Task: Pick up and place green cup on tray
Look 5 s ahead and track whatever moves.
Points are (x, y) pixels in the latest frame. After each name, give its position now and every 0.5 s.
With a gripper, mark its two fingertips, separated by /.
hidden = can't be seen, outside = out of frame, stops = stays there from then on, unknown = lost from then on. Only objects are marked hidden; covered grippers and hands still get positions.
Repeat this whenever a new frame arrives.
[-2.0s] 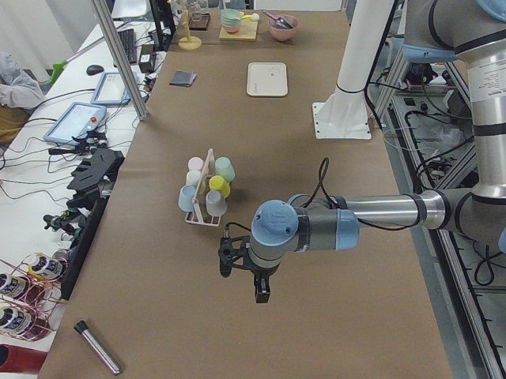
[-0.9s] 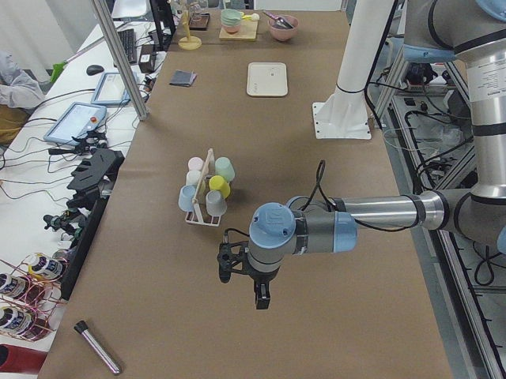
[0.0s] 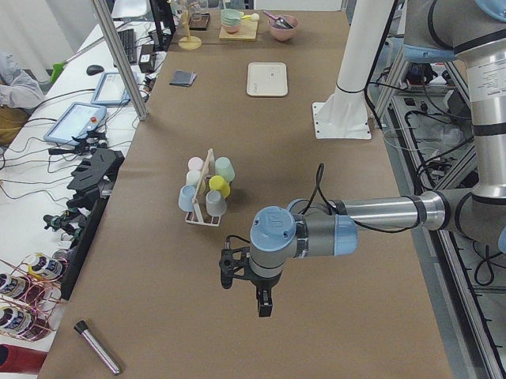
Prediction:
robot's left gripper: (261, 309)/(259, 277) (271, 307)/(269, 275) (272, 298)/(276, 268) (253, 273)/(265, 248) (239, 256)/(256, 237) (225, 235)/(245, 222) (222, 205)/(244, 202) (224, 182)/(246, 188) (229, 154)/(247, 168) (228, 139)/(242, 156) (232, 137)/(242, 153)
robot's right gripper: (249, 8)/(249, 1) (248, 8)/(249, 1) (246, 8)/(247, 1) (246, 10)/(249, 5) (246, 18)/(249, 13) (246, 34)/(249, 28) (254, 46)/(256, 41) (264, 54)/(265, 49) (266, 58)/(266, 52) (264, 61)/(264, 56) (263, 64)/(263, 60)

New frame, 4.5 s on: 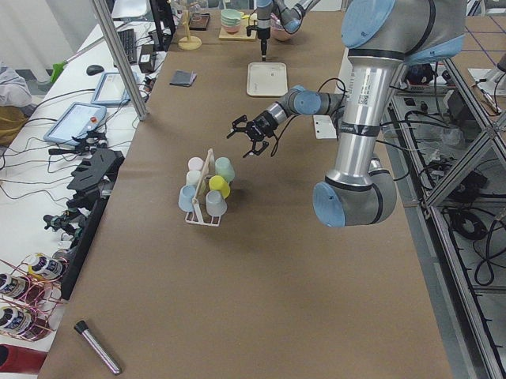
cream rectangular tray: (267, 79) (267, 79) (267, 79) (267, 79) (267, 79) (267, 80) (260, 78) (248, 75) (239, 76) (239, 95) (238, 113)
robot's left gripper: (227, 139)/(242, 157) (232, 137)/(242, 153) (235, 139)/(244, 155) (235, 139)/(242, 155) (233, 144)/(241, 160) (229, 149)/(236, 166) (222, 150)/(229, 166) (221, 155)/(228, 170) (220, 157)/(227, 172) (217, 158)/(224, 173) (215, 160)/(222, 174)
robot's right gripper: (264, 61)/(264, 55) (263, 64)/(263, 59) (264, 65)/(264, 61) (266, 66)/(266, 62) (268, 67)/(268, 64) (269, 66)/(269, 66) (266, 64)/(266, 63) (257, 55)/(257, 55) (241, 61)/(241, 61) (237, 83)/(237, 82) (243, 96)/(243, 96)

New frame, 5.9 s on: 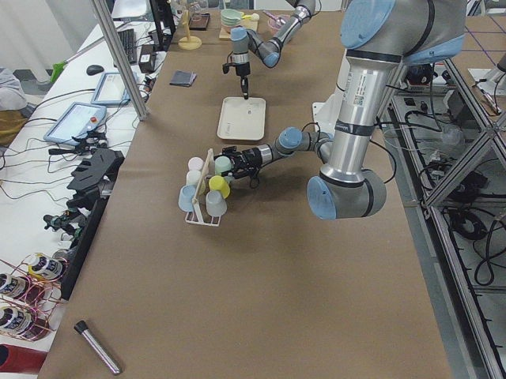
green cup: (225, 169) (224, 167) (227, 163) (237, 154) (247, 146) (253, 135) (254, 118) (255, 101) (250, 100) (242, 102) (235, 105)
robot's left gripper: (214, 160)/(221, 174) (212, 160)/(218, 172) (213, 154)/(219, 166) (220, 142)/(227, 154) (231, 140)/(241, 153) (249, 140)/(257, 145) (254, 127)/(260, 123) (254, 111)/(258, 103) (248, 117)/(251, 109) (242, 117)/(244, 109) (233, 116)/(235, 107)
robot's right gripper: (245, 100)/(246, 100) (248, 102)/(248, 101) (244, 100)/(246, 96) (233, 78)/(237, 73) (237, 53)/(239, 47) (245, 27)/(245, 20) (254, 11)/(253, 4) (254, 7)/outside (256, 4)/outside stops

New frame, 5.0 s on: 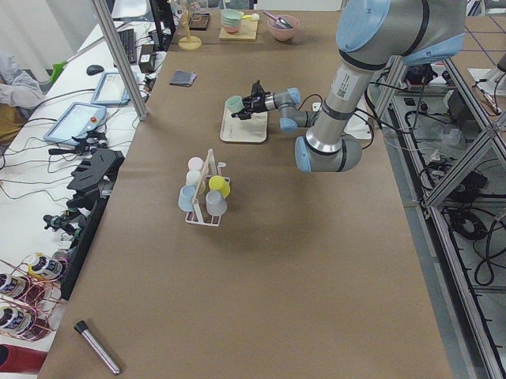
green cup: (235, 105) (237, 107) (239, 109) (241, 111) (243, 112) stops
robot's left gripper: (232, 116)/(234, 108) (231, 119)/(232, 111) (233, 119)/(235, 111) (237, 121)/(238, 113) (241, 121)/(242, 112) (244, 119)/(246, 107) (244, 113)/(246, 100) (241, 99)/(243, 87) (231, 86)/(240, 75) (219, 96)/(230, 87) (197, 127)/(210, 117)

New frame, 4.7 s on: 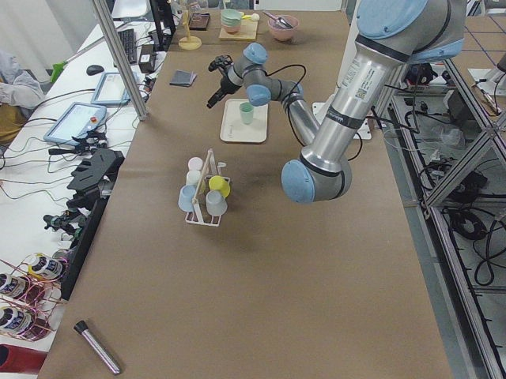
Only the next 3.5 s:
robot's left gripper: (209, 107)/(221, 98) (196, 159)/(210, 147) (200, 221)/(212, 200) (207, 263)/(214, 237) (213, 288)/(215, 259) (211, 278)/(213, 249) (211, 278)/(214, 249) (210, 289)/(213, 259)

